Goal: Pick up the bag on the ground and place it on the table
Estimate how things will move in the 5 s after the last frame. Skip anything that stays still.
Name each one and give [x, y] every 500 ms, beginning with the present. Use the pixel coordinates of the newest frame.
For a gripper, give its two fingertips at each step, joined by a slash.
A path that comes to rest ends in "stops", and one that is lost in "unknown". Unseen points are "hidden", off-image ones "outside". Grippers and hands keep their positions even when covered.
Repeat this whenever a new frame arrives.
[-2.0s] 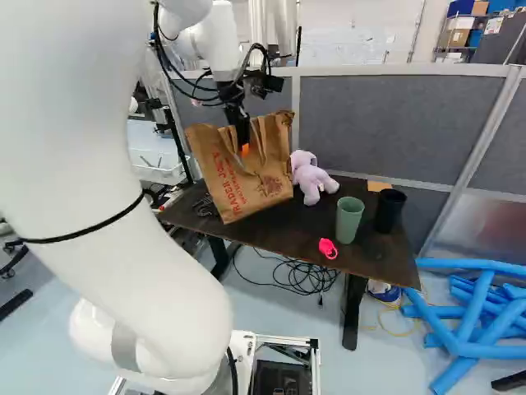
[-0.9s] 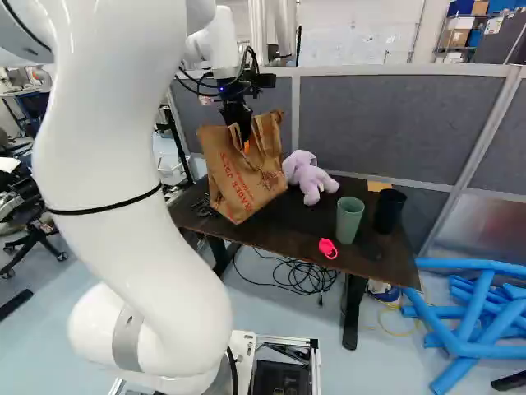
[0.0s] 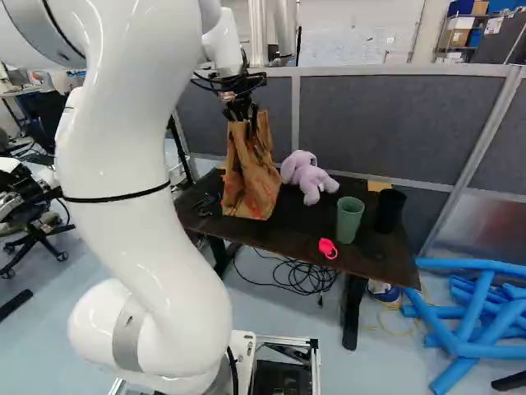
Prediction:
brown paper bag: [251, 170] [254, 168] [257, 168] [259, 177] [260, 184] [261, 190] stops
black gripper with orange fingertips: [250, 149]/[252, 149] [251, 146]/[254, 146] [253, 147]/[256, 147] [254, 158]/[256, 158] [255, 167]/[257, 166] [255, 174]/[259, 172] [249, 175]/[264, 170] [244, 175]/[270, 167] [240, 175]/[274, 164] [237, 168]/[274, 159] [233, 162]/[273, 153]

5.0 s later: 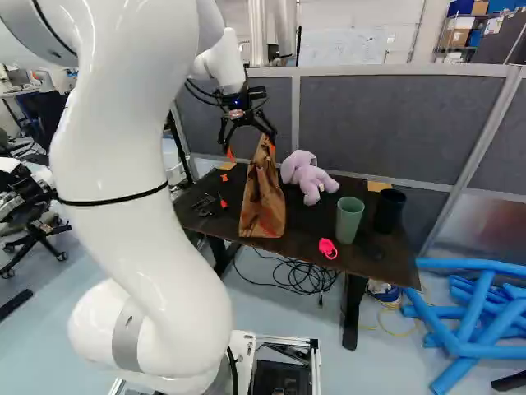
brown paper bag: [262, 193] [262, 193] [262, 193] [263, 188] [265, 183] [266, 177] [268, 170] [269, 164] [271, 157] stops
black gripper with orange fingertips: [233, 162]/[273, 153] [230, 156]/[272, 146] [228, 150]/[270, 142] stops

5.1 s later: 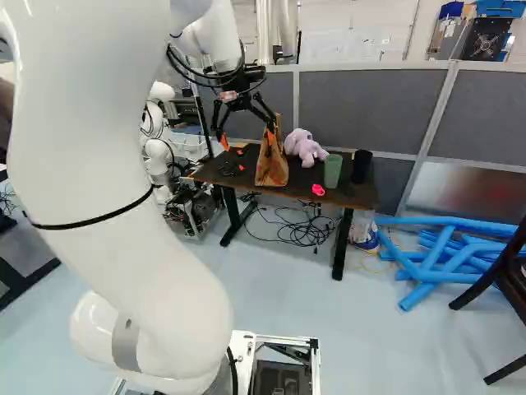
black gripper with orange fingertips: [228, 151]/[270, 144] [229, 156]/[270, 149] [229, 162]/[270, 156] [230, 168]/[268, 162] [229, 174]/[266, 170] [228, 179]/[264, 175] [228, 183]/[263, 180] [228, 187]/[262, 185] [228, 191]/[262, 189] stops

